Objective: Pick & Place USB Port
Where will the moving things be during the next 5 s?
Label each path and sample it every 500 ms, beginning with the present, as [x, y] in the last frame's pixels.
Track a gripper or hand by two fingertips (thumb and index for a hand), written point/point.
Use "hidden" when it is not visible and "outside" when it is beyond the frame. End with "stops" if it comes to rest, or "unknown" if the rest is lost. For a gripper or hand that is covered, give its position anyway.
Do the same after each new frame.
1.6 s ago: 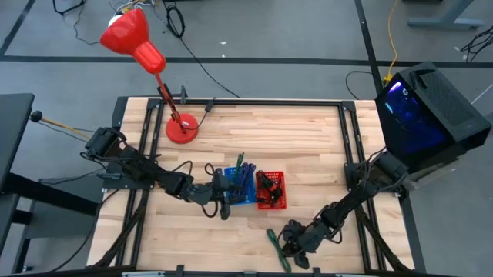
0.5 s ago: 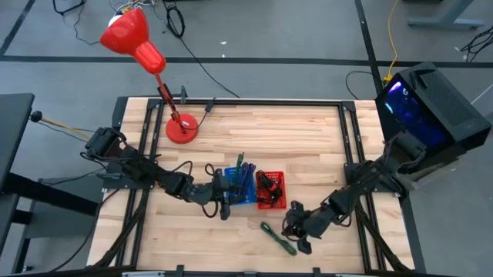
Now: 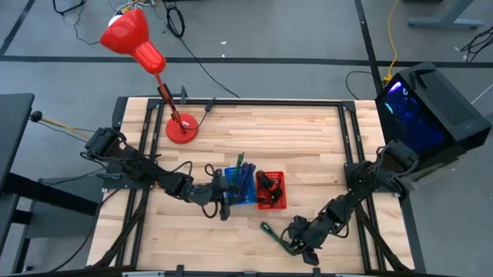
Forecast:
green bundled USB cable: [279, 239] [279, 239] [279, 239] [279, 239] [278, 240] [275, 241] [279, 228] [281, 218] [274, 208] [262, 191] [251, 174]
robot's left gripper: [243, 189]/[245, 197] [243, 189]/[245, 197] [242, 189]/[244, 198] [241, 190]/[243, 198] [241, 190]/[243, 198] [241, 190]/[243, 198] [241, 190]/[243, 198] [241, 190]/[243, 198] [244, 189]/[246, 197] [250, 177]/[251, 186] [252, 169]/[252, 179]
robot's right gripper: [291, 255]/[290, 248] [293, 252]/[292, 246] [292, 246]/[292, 241] [292, 249]/[292, 244] [292, 252]/[292, 247] [294, 245]/[294, 243] [294, 240]/[294, 240] [297, 218]/[297, 218] [292, 206]/[292, 206] [269, 187]/[269, 187] [261, 175]/[261, 175]

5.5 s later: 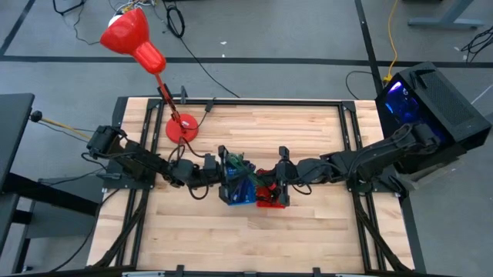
green bundled USB cable: [246, 170] [246, 172] [243, 172] [239, 176] [237, 178] [237, 179] [236, 180] [238, 180] [244, 180] stops
robot's left gripper: [250, 162]/[251, 171] [250, 164]/[250, 165] [251, 168]/[251, 169] [244, 177]/[244, 178] [242, 180]/[243, 181] [242, 180]/[243, 181] [242, 181]/[242, 182] [242, 180]/[244, 183] [242, 168]/[245, 172] [251, 163]/[253, 170] [229, 155]/[231, 161]
robot's right gripper: [259, 177]/[259, 177] [259, 176]/[259, 176] [273, 175]/[273, 172] [284, 167]/[285, 164] [284, 167]/[284, 164] [284, 167]/[284, 164] [281, 169]/[281, 166] [279, 170]/[279, 167] [279, 170]/[279, 167] [277, 170]/[277, 167] [291, 168]/[291, 164]

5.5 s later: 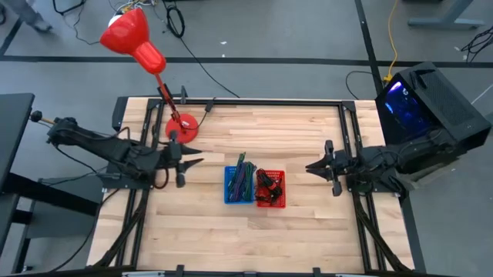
human hand: outside outside [35, 5]/[29, 9] outside [186, 25]/[185, 36] [238, 10]/[235, 17] [287, 38]/[282, 44] [346, 86]/[343, 91] [408, 136]/[410, 140] [455, 197]/[459, 204] outside
robot's left gripper: [204, 153]/[205, 159] [196, 160]/[197, 166] [196, 173]/[196, 178] [195, 177]/[195, 182] [194, 161]/[194, 165] [192, 146]/[192, 149] [191, 143]/[192, 146] [191, 143]/[192, 146] [191, 143]/[192, 146] [195, 156]/[194, 162] [194, 164]/[193, 168]
robot's right gripper: [306, 170]/[305, 167] [309, 171]/[308, 168] [305, 168]/[305, 165] [305, 168]/[305, 166] [312, 161]/[312, 159] [314, 146]/[314, 145] [314, 145]/[314, 143] [309, 160]/[309, 157] stops

